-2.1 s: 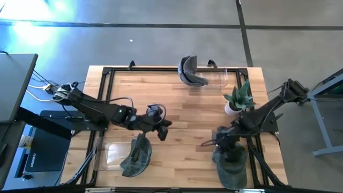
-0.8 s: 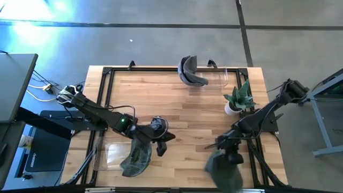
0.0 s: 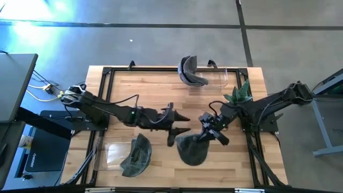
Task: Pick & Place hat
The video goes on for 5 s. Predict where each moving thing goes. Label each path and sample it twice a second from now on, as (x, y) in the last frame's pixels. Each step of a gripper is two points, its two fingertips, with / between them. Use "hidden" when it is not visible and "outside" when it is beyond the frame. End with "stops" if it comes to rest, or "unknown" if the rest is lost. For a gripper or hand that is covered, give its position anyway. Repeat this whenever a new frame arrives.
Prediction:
dark green baseball cap: (192, 149) (193, 152) (188, 155) (187, 161) (185, 162) (189, 160) (193, 160) (194, 160) (195, 161) (199, 164) (204, 167)
robot's left gripper: (190, 122)/(191, 130) (193, 139)/(192, 149) (191, 161)/(190, 162) (190, 160)/(190, 161) (190, 153)/(190, 153) (193, 154)/(193, 154) (192, 152)/(192, 152) (194, 146)/(192, 153) (196, 159)/(189, 169) (191, 165)/(185, 170) (203, 161)/(198, 167)
robot's right gripper: (197, 142)/(197, 142) (199, 143)/(198, 143) (203, 148)/(203, 148) (214, 161)/(206, 156) (217, 170)/(209, 163) (209, 164)/(204, 157) (214, 166)/(213, 166) (213, 164)/(213, 163) stops

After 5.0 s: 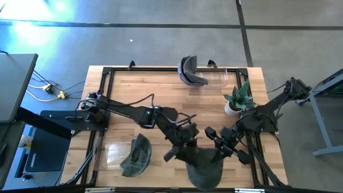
dark green baseball cap: (204, 167) (205, 166) (206, 164) (206, 161) (205, 162) (205, 150) (193, 134) (142, 114) (131, 132) (119, 142) (118, 149)
robot's left gripper: (203, 161)/(198, 167) (193, 175)/(187, 180) (201, 165)/(197, 170) (210, 151)/(208, 157) (204, 159)/(202, 162) (205, 158)/(205, 158) (189, 131)/(189, 131) (151, 111)/(151, 111) (139, 129)/(139, 129) (127, 144)/(127, 144) (126, 143)/(126, 143)
robot's right gripper: (211, 162)/(211, 162) (216, 160)/(216, 160) (219, 159)/(219, 159) (216, 158)/(216, 158) (216, 158)/(216, 158) (224, 154)/(218, 150) (228, 143)/(221, 136) (222, 140)/(215, 133) (218, 136)/(213, 129) stops

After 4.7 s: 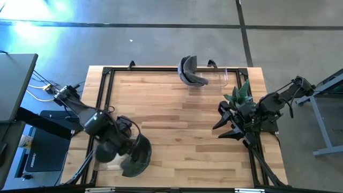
dark green baseball cap: (114, 146) (120, 151) (124, 152) (126, 152) (132, 154) (135, 153) stops
folded dark green cap: (137, 157) (138, 157) (138, 157) (138, 157) (139, 157) (142, 154) stops
robot's left gripper: (125, 141)/(125, 141) (129, 149)/(129, 149) (138, 152)/(143, 156) (128, 151)/(134, 156) (136, 163)/(136, 163) (145, 158)/(145, 158) (141, 164)/(142, 164) (135, 160)/(135, 160) (173, 154)/(173, 154) (119, 160)/(119, 160) (100, 165)/(100, 165)
robot's right gripper: (219, 137)/(214, 130) (218, 135)/(213, 128) (215, 131)/(211, 124) (215, 131)/(211, 124) (212, 133)/(208, 126) (210, 133)/(206, 127) (210, 133)/(206, 127) stops

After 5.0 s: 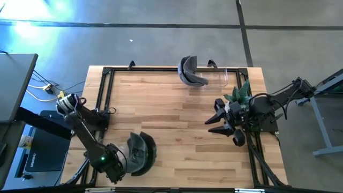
dark green baseball cap: (135, 153) (130, 159) stops
folded dark green cap: (143, 154) (138, 159) stops
clear plastic cap holder: (122, 153) (117, 158) stops
robot's left gripper: (100, 165)/(100, 165) (92, 166)/(92, 166) (121, 152)/(121, 152) (150, 119)/(150, 119) (167, 101)/(167, 101) (159, 97)/(159, 97) (160, 99)/(160, 99) (144, 97)/(144, 97) (134, 97)/(134, 97) (136, 105)/(136, 105) (136, 111)/(136, 111)
robot's right gripper: (209, 131)/(205, 124) (209, 131)/(205, 125) (216, 116)/(214, 113) (215, 122)/(215, 122) (215, 105)/(215, 105) (224, 109)/(224, 109) (219, 119)/(219, 119) (216, 115)/(216, 115) stops

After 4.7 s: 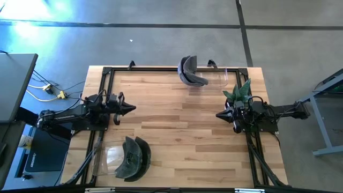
robot's left gripper: (136, 108)/(136, 108) (136, 116)/(136, 116) (137, 119)/(137, 119) (137, 114)/(137, 114) (135, 117)/(135, 117) (135, 118)/(135, 118) (136, 113)/(136, 113) stops

